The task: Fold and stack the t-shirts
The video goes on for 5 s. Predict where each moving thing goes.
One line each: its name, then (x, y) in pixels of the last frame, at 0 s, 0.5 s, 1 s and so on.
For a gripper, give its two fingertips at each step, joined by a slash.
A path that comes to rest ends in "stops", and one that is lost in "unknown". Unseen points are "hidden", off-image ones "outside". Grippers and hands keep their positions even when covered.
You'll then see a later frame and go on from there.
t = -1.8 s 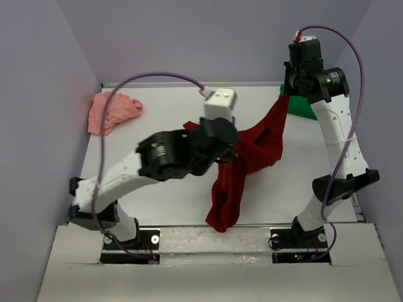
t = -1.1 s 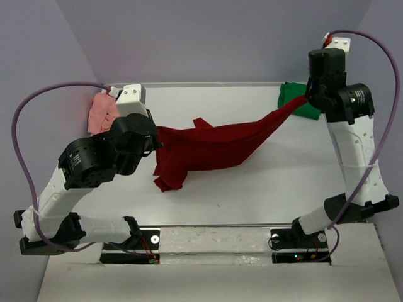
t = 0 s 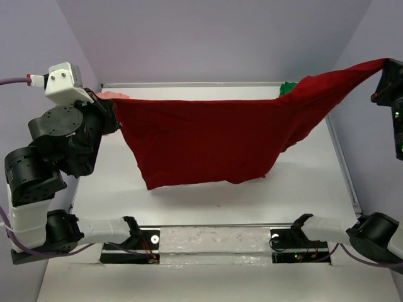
red t-shirt: (228, 132) (234, 130) (238, 136) (222, 135) (210, 135) (219, 135) (229, 133) (207, 118) (210, 125) (232, 122) (219, 125)
robot's left gripper: (115, 98)/(115, 98) (106, 99)/(106, 99) (111, 103)/(111, 103) (96, 107)/(96, 107) (67, 104)/(67, 104) (97, 100)/(97, 100) (108, 91)/(108, 91) (41, 85)/(41, 85) (78, 75)/(78, 75) (88, 82)/(88, 82) (80, 86)/(80, 86)
robot's right gripper: (385, 53)/(385, 53) (381, 51)/(381, 51) (366, 54)/(366, 54) (387, 59)/(387, 59) (376, 59)/(376, 59) (375, 56)/(375, 56) (360, 48)/(360, 48) outside (390, 28)/(390, 28) (396, 24)/(396, 24) (402, 23)/(402, 23)

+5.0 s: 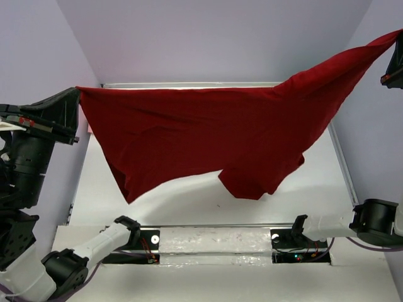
red t-shirt: (218, 125) (214, 145) (202, 124) (212, 84) (192, 117) (214, 142) (234, 129) (203, 121) (205, 141) (233, 136) (224, 138)
robot's left gripper: (81, 83)/(81, 83) (89, 94)/(89, 94) (119, 33)/(119, 33) (136, 32)/(136, 32) (24, 84)/(24, 84) (94, 72)/(94, 72) (111, 71)/(111, 71) (82, 75)/(82, 75) (109, 67)/(109, 67) (141, 70)/(141, 70) (129, 80)/(129, 80)
robot's right gripper: (402, 23)/(402, 23) (340, 44)/(340, 44) (291, 24)/(291, 24) (285, 21)/(285, 21) (369, 29)/(369, 29) (334, 32)/(334, 32) (338, 29)/(338, 29) (316, 35)/(316, 35) (367, 28)/(367, 28) (326, 72)/(326, 72) (325, 67)/(325, 67)

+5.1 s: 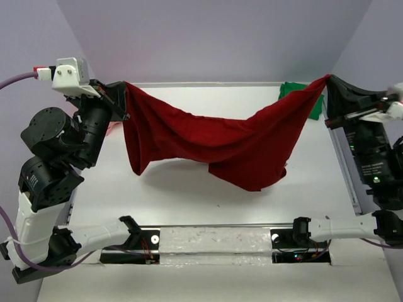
red t-shirt: (219, 138) (199, 153) (202, 138) (199, 129) (200, 128) (202, 126) (200, 124) (214, 116) (217, 114) (209, 125) (230, 122)
robot's left gripper: (128, 81)/(128, 81) (128, 84)/(128, 84) (124, 89)/(124, 89) (133, 72)/(133, 72) (142, 93)/(142, 93) (140, 57)/(140, 57) (109, 61)/(109, 61) (128, 46)/(128, 46) (89, 59)/(89, 59) (102, 58)/(102, 58) (140, 50)/(140, 50)
robot's right gripper: (326, 70)/(326, 70) (271, 84)/(271, 84) (279, 73)/(279, 73) (293, 57)/(293, 57) (318, 42)/(318, 42) (303, 17)/(303, 17) (289, 45)/(289, 45) (311, 32)/(311, 32) (335, 32)/(335, 32) (348, 21)/(348, 21) (357, 0)/(357, 0)

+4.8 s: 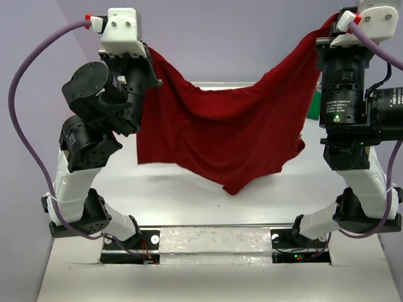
red t-shirt: (230, 123) (230, 120) (186, 140) (223, 114) (227, 111) (221, 114) (215, 116) (212, 119) (204, 115) (213, 105) (190, 145)
robot's left gripper: (143, 45)/(143, 45) (109, 58)/(109, 58) (129, 61)/(129, 61) (106, 53)/(106, 53) (77, 61)/(77, 61) (102, 59)/(102, 59) (71, 66)/(71, 66) (142, 64)/(142, 64) (133, 52)/(133, 52) (112, 67)/(112, 67) (114, 65)/(114, 65)
robot's right gripper: (345, 7)/(345, 7) (333, 20)/(333, 20) (292, 58)/(292, 58) (336, 51)/(336, 51) (334, 43)/(334, 43) (346, 36)/(346, 36) (341, 38)/(341, 38) (291, 46)/(291, 46) (279, 49)/(279, 49) (314, 61)/(314, 61) (283, 48)/(283, 48)

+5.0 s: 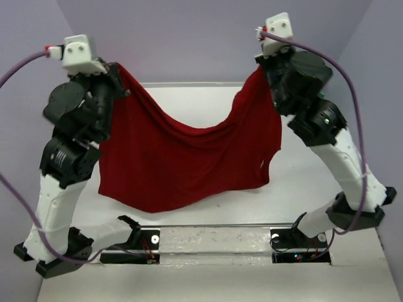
red t-shirt: (188, 149) (206, 104) (216, 80) (197, 133) (220, 141) (214, 106) (208, 100) (207, 107) (212, 129) (217, 150) (216, 144)
robot's left gripper: (119, 61)/(119, 61) (132, 21)/(132, 21) (133, 24)/(133, 24) (91, 60)/(91, 60) (135, 36)/(135, 36) (131, 41)/(131, 41) (137, 38)/(137, 38) (92, 62)/(92, 62) (105, 57)/(105, 57) (153, 84)/(153, 84) (151, 86)/(151, 86)
robot's right gripper: (278, 44)/(278, 44) (288, 29)/(288, 29) (304, 14)/(304, 14) (323, 33)/(323, 33) (312, 11)/(312, 11) (295, 29)/(295, 29) (307, 27)/(307, 27) (317, 44)/(317, 44) (296, 31)/(296, 31) (287, 39)/(287, 39) (255, 75)/(255, 75)

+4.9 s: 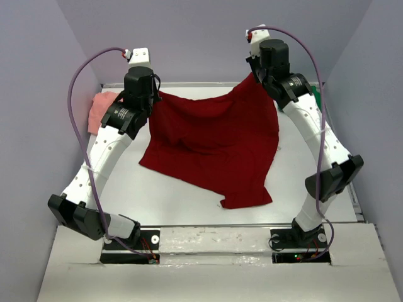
red t-shirt: (217, 144) (213, 144) (210, 141) (208, 137) (207, 137) (207, 140) (208, 144) (207, 149) stops
robot's left gripper: (150, 88)/(150, 88) (155, 87)/(155, 87) (151, 82)/(151, 82) (151, 69)/(151, 69) (152, 77)/(152, 77) (153, 88)/(153, 88) (146, 96)/(146, 96) (140, 108)/(140, 108) (134, 118)/(147, 115) (133, 113)/(146, 110) (152, 119)/(152, 119)
robot's right gripper: (262, 66)/(262, 66) (260, 72)/(260, 72) (261, 83)/(261, 83) (270, 74)/(270, 74) (265, 80)/(265, 80) (249, 88)/(249, 88) (239, 106)/(239, 106) (246, 114)/(246, 114) (251, 134)/(252, 134) (252, 152)/(257, 151) (249, 134)/(249, 134)

